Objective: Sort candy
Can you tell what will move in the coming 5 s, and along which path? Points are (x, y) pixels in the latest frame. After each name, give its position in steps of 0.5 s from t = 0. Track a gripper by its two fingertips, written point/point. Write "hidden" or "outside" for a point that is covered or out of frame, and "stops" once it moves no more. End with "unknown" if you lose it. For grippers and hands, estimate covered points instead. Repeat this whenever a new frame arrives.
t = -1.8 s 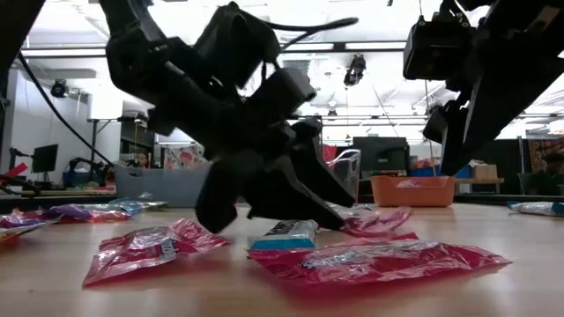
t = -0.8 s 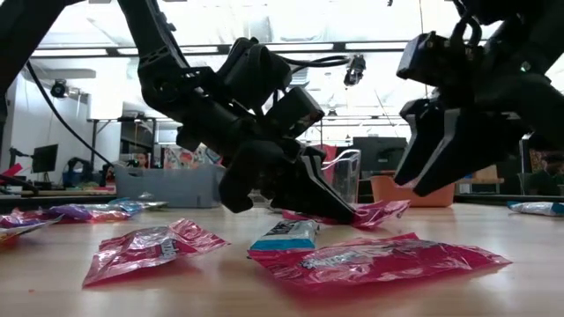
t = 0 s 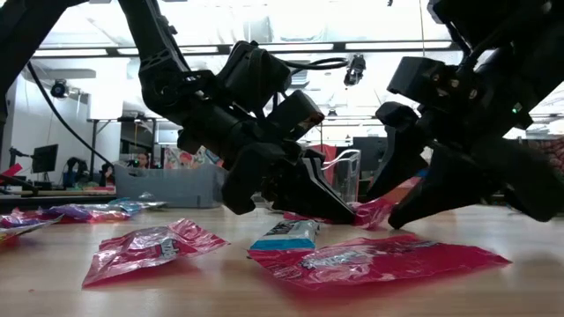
pink candy packet: (374, 213) (368, 213) (363, 188) (362, 126) (377, 144) (392, 161) (406, 179) hidden hidden hidden hidden
robot's left gripper: (338, 243)/(338, 243) (339, 242)/(339, 242) (326, 184)/(326, 184) (292, 46)/(292, 46) outside outside outside (242, 11)/(242, 11) (234, 85)/(234, 85) (245, 152)/(245, 152) (253, 157)/(253, 157)
robot's right gripper: (388, 223)/(369, 201) (379, 228)/(374, 221) (380, 189)/(380, 188) (364, 116)/(364, 117) (415, 126)/(415, 126) (413, 155)/(413, 155) (411, 177)/(416, 176) (391, 145)/(407, 150) (417, 71)/(412, 93) (504, 95)/(474, 118) (390, 159)/(382, 155)

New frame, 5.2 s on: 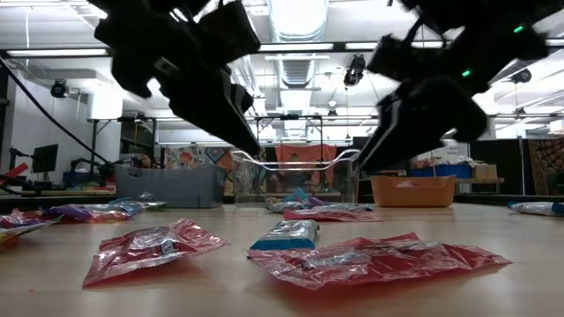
silver and blue snack bar: (339, 209) (339, 209) (334, 207) (319, 193) (312, 139) (292, 56) (278, 26) (273, 25) (189, 99) (158, 151) hidden
robot's left gripper: (253, 150)/(253, 150) (230, 83)/(230, 83) (219, 30)/(219, 30) (221, 32)/(221, 32) (230, 41)/(228, 38) (259, 55)/(255, 38) (288, 40)/(287, 27) (280, 27)/(280, 26) (192, 103)/(192, 103) (161, 151)/(161, 152) (169, 156)/(173, 158)
robot's right gripper: (363, 171)/(358, 165) (348, 185)/(346, 181) (351, 219)/(351, 214) (350, 222)/(349, 221) (337, 160)/(337, 161) (316, 68)/(316, 69) (297, 57)/(296, 57) (298, 50)/(294, 65) (302, 94)/(303, 111) (302, 94)/(304, 112) (303, 98)/(306, 118)

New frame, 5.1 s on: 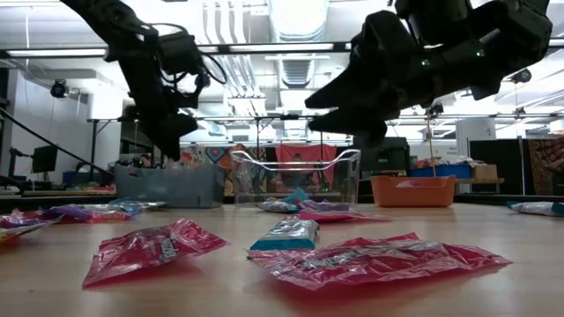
purple candy packet: (88, 213) (88, 213) (88, 213) (88, 213) (88, 213) (96, 202) (114, 178) (199, 112) (263, 98) (274, 127) (280, 155)
robot's left gripper: (171, 156)/(175, 159) (184, 140)/(188, 142) (139, 144)/(141, 137) (109, 185)/(113, 184) (108, 209)/(113, 213) (111, 217)/(111, 218) (131, 175)/(131, 175) (233, 68)/(233, 68) (271, 99)/(271, 99) (282, 126)/(282, 126) (280, 130)/(283, 130)
robot's right gripper: (305, 107)/(308, 126) (306, 134)/(311, 148) (312, 144)/(317, 155) (312, 144)/(316, 155) (312, 144)/(316, 154) (312, 144)/(316, 155) (315, 135)/(317, 149) (336, 76)/(334, 100) (341, 80)/(338, 104) (346, 84)/(342, 107) (349, 87)/(347, 111)

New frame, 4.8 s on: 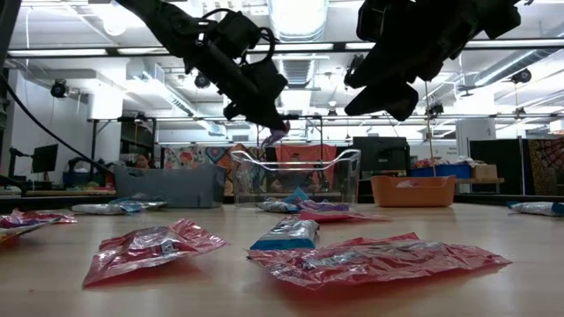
purple candy packet: (275, 135) (286, 186) (291, 199) stops
pink candy packet: (379, 261) (379, 261) (379, 261) (379, 261) (379, 261) (379, 261) (379, 261) (366, 262) (379, 257) (308, 125) (286, 83)
robot's left gripper: (282, 129)/(282, 128) (278, 129)/(285, 127) (279, 57)/(284, 49) outside outside outside outside outside (210, 11)/outside (209, 15)/outside (220, 68)/(212, 36)
robot's right gripper: (349, 87)/(346, 111) (351, 90)/(349, 114) (396, 91)/(383, 118) (428, 46)/(398, 74) (438, 38)/(397, 82) (436, 179)/(389, 179) (429, 230)/(386, 213) (421, 284)/(389, 265) (406, 247)/(405, 247) (341, 130)/(341, 130) (320, 89)/(320, 89)

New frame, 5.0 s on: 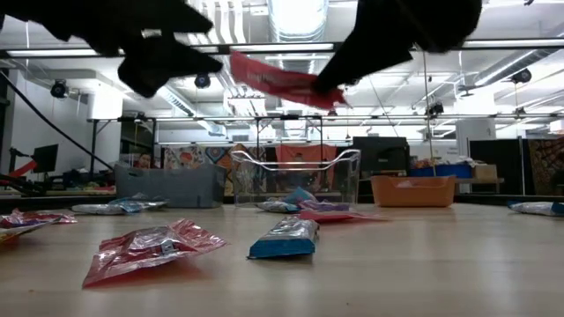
pink candy packet: (286, 83) (283, 69) (275, 57) (273, 35) (287, 7) (307, 28) (353, 86) (396, 125) (404, 153) (411, 175) (409, 184)
robot's left gripper: (220, 68)/(212, 36) (263, 72)/(266, 38) (269, 58)/(269, 57) (255, 36)/(255, 35) outside outside (229, 12)/(222, 0) outside (211, 5)/outside (209, 8)/(209, 2) (207, 15)/(207, 8)
robot's right gripper: (320, 89)/(320, 89) (313, 68)/(313, 68) (311, 64)/(312, 64) outside/(312, 7) outside/(277, 23) outside (329, 70)/(329, 71) (401, 123)/(401, 123) (401, 156)/(401, 156) (394, 164)/(399, 166) (404, 157)/(409, 157)

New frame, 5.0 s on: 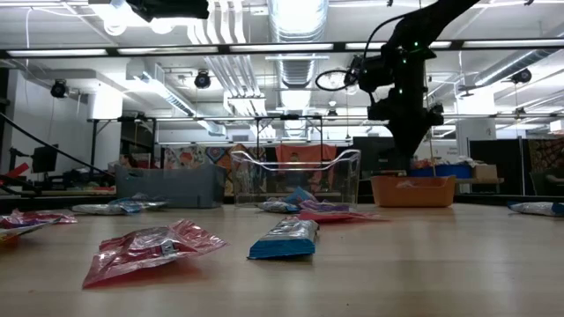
silver and blue snack bar: (107, 209) (107, 209) (107, 209) (107, 209) (107, 209) (107, 209) (107, 209) (105, 207) (99, 203) (105, 194) (140, 147)
robot's left gripper: (207, 15)/(207, 8) (205, 20)/(205, 14) (205, 20)/(205, 14) (203, 36)/(202, 30) (117, 134)/(112, 127) (95, 169)/(86, 175) (116, 184)/(106, 188) (126, 196)/(120, 200) (126, 207)/(116, 214) (116, 205)/(116, 205) (160, 146)/(160, 146)
robot's right gripper: (404, 157)/(409, 157) (407, 184)/(407, 184) (410, 192)/(410, 192) (409, 158)/(409, 158) (399, 104)/(399, 104) (397, 90)/(397, 90) (399, 101)/(399, 101) stops

